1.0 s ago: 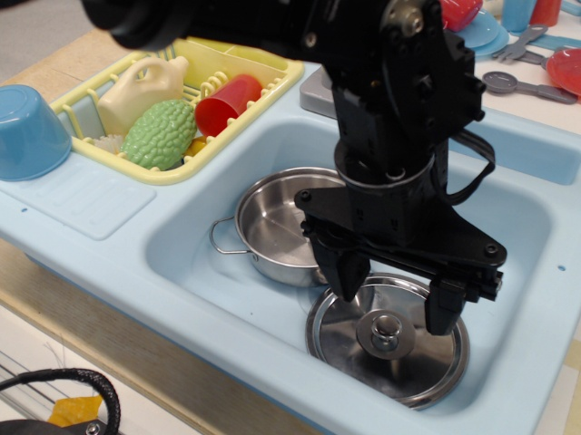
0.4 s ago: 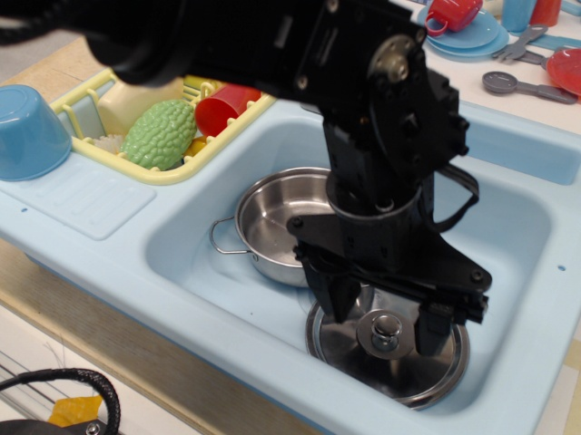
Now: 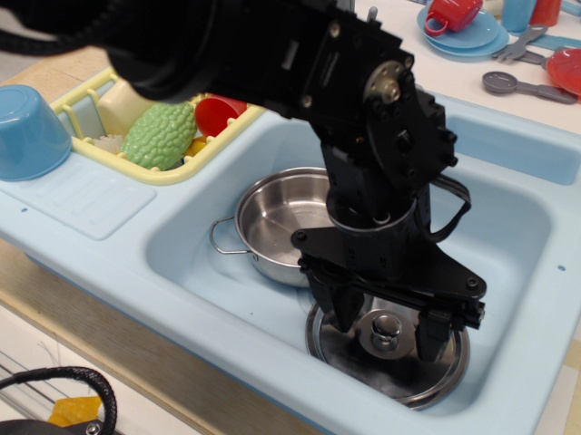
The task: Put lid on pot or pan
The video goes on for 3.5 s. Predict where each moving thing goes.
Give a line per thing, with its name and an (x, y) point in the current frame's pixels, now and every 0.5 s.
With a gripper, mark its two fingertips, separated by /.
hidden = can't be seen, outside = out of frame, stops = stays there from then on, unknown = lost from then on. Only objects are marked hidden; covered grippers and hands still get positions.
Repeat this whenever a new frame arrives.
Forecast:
round steel lid: (388, 341) (388, 341) (389, 342) (395, 339) (407, 319) (384, 285) (340, 234) (312, 217)
black robot gripper: (343, 330)/(430, 361) (346, 333)/(425, 361) (365, 337)/(405, 352) (374, 337)/(409, 350) (389, 315)/(421, 328) (368, 282)/(399, 293) (323, 231)/(354, 243) (297, 213)/(326, 224)

